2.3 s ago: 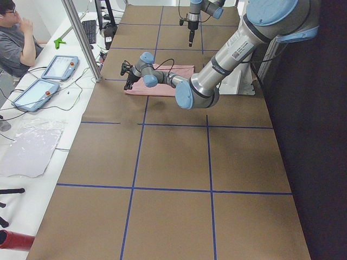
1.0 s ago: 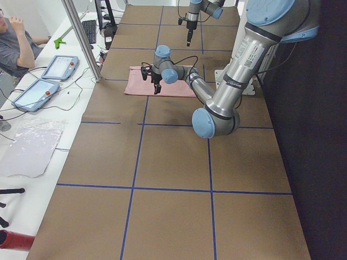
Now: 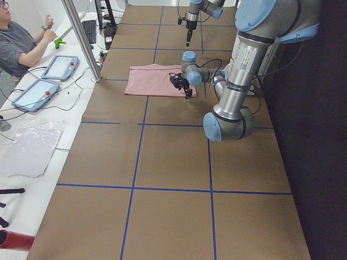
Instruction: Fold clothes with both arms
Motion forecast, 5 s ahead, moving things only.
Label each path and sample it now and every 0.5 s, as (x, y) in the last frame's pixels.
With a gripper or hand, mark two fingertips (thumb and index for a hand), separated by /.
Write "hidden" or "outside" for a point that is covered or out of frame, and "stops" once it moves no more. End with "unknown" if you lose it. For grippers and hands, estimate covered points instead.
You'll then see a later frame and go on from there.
hand on the left: (48, 19)/(50, 16) (38, 18)/(39, 14) (29, 16)/(28, 11) (20, 15)/(16, 9) (20, 15)/(16, 10) (20, 16)/(17, 10) (21, 15)/(17, 10) (21, 15)/(17, 10) (20, 14)/(18, 10) (20, 13)/(20, 9) (20, 12)/(21, 8)
hand on the right: (49, 31)/(55, 33) (53, 34)/(59, 36) (57, 38)/(63, 40) (61, 42)/(66, 43) stops
robot's left gripper: (186, 99)/(180, 90) (193, 96)/(187, 88) (195, 97)/(189, 89) (196, 97)/(190, 90) (197, 98)/(191, 91) (197, 99)/(192, 92) (196, 97)/(193, 93) (195, 94)/(195, 93) (195, 89)/(195, 89) stops
robot's right gripper: (187, 47)/(188, 43) (187, 47)/(188, 43) (187, 47)/(188, 43) (187, 47)/(188, 43) (187, 47)/(188, 43) (187, 47)/(188, 43) (187, 46)/(188, 42) (186, 46)/(188, 42) (187, 52)/(189, 47) (191, 65)/(195, 59) (186, 50)/(189, 46)

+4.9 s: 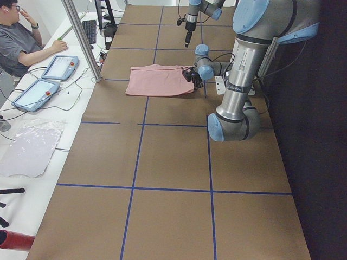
pink cloth: (161, 81) (161, 81) (161, 81) (161, 81) (161, 81) (162, 80) (163, 80) (173, 81) (172, 82) (170, 83) (168, 84)
robot's left gripper: (195, 88)/(195, 88) (195, 88)/(195, 88) (195, 88)/(195, 88) (195, 88)/(195, 87) (195, 88)/(195, 87) (194, 88)/(194, 87) (197, 84)/(196, 84) (209, 81)/(209, 81) (210, 76)/(210, 76) (194, 79)/(194, 79) (186, 79)/(186, 79)
robot's right gripper: (190, 66)/(194, 60) (190, 72)/(195, 66) (189, 73)/(194, 67) (189, 73)/(194, 67) (191, 73)/(193, 69) (191, 71)/(191, 71) (191, 68)/(191, 68) (196, 65)/(196, 65) (199, 65)/(199, 65) (187, 65)/(187, 64) (178, 65)/(178, 64)

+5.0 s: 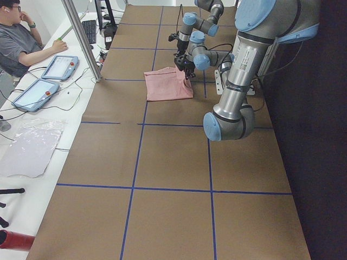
pink cloth: (168, 84) (163, 84) stops
hand on the left: (21, 16)/(17, 13) (21, 17)/(18, 13) (26, 15)/(24, 11) (32, 13)/(30, 9) (36, 12)/(36, 7) (40, 12)/(42, 6) (42, 12)/(45, 6) (41, 13)/(45, 7) (41, 13)/(45, 7) (44, 16)/(48, 11) (48, 21)/(52, 16)
robot's left gripper: (185, 79)/(185, 79) (157, 84)/(156, 84) (140, 95)/(135, 86) (136, 94)/(132, 83) (122, 100)/(121, 88) (106, 114)/(111, 101) (106, 149)/(118, 135) (123, 177)/(136, 161) (139, 188)/(147, 170) (151, 193)/(157, 174) (152, 193)/(158, 174)
robot's right gripper: (177, 65)/(177, 65) (154, 68)/(154, 68) (139, 71)/(143, 68) (134, 64)/(139, 59) (139, 43)/(140, 35) (153, 18)/(152, 11) (169, 5)/(167, 1) (173, 5)/(172, 1) stops

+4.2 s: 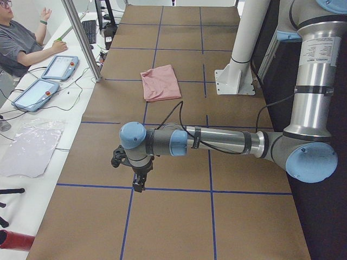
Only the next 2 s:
hand on the left: (41, 14)/(45, 8) (45, 18)/(50, 13) (50, 23)/(54, 19) (54, 28)/(59, 25) (53, 38)/(57, 36)
hand on the right: (61, 42)/(66, 43) (61, 41)/(66, 43) (61, 41)/(66, 43) (60, 41)/(66, 43) (51, 39)/(55, 40)

